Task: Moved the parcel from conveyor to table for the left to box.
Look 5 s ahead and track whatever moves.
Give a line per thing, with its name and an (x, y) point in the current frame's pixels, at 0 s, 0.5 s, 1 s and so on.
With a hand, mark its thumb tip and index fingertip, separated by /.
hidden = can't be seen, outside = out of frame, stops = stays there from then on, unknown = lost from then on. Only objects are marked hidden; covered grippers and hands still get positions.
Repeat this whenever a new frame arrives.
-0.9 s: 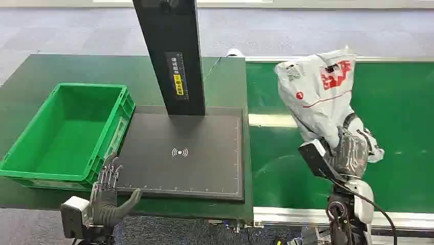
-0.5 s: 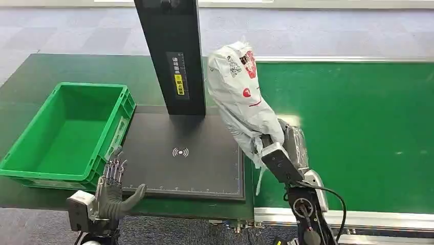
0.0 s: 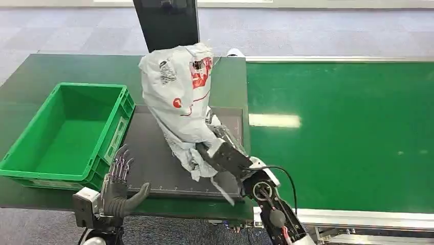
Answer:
white plastic mailer parcel: (183, 108) (165, 124) (155, 132) (152, 137) (151, 141) (151, 144) (151, 146) (151, 146) (152, 146) (152, 146) (155, 146)
left robot hand: (148, 185)/(125, 147) (148, 186)/(124, 149) (147, 187)/(122, 152) (143, 187)/(117, 153) (122, 185)/(85, 154) (92, 182)/(35, 156) (103, 181)/(51, 149) (135, 173)/(101, 132) (148, 172)/(125, 131) (150, 180)/(137, 142) (153, 181)/(149, 153)
right robot hand: (198, 145)/(210, 127) (182, 146)/(194, 136) (177, 166)/(177, 141) (178, 181)/(168, 139) (181, 182)/(173, 138) (187, 183)/(182, 138) (202, 170)/(209, 122) (219, 159)/(235, 110) (224, 157)/(240, 110) stops

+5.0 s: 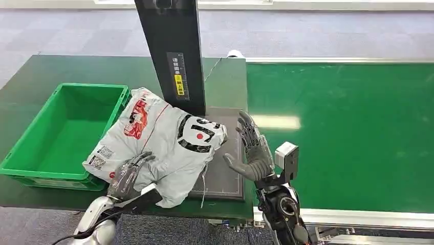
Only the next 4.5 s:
white plastic mailer parcel: (155, 146) (154, 154) (139, 154) (63, 118) (58, 83) (84, 116) (79, 122) (75, 123) (78, 127) (76, 129)
left robot hand: (153, 181)/(149, 153) (144, 165)/(135, 157) (109, 162)/(96, 154) (14, 163)/(2, 150) (22, 118)/(12, 107) (70, 120)/(57, 111) (61, 132)/(48, 124) (52, 135)/(37, 127) (57, 135)/(3, 114) (45, 127)/(0, 141)
right robot hand: (225, 155)/(241, 112) (226, 158)/(241, 114) (224, 158)/(240, 114) (225, 160)/(242, 116) (226, 159)/(244, 116) (228, 158)/(246, 116) (230, 159)/(247, 118) (231, 159)/(248, 118) (231, 165)/(250, 124) (231, 164)/(250, 122)

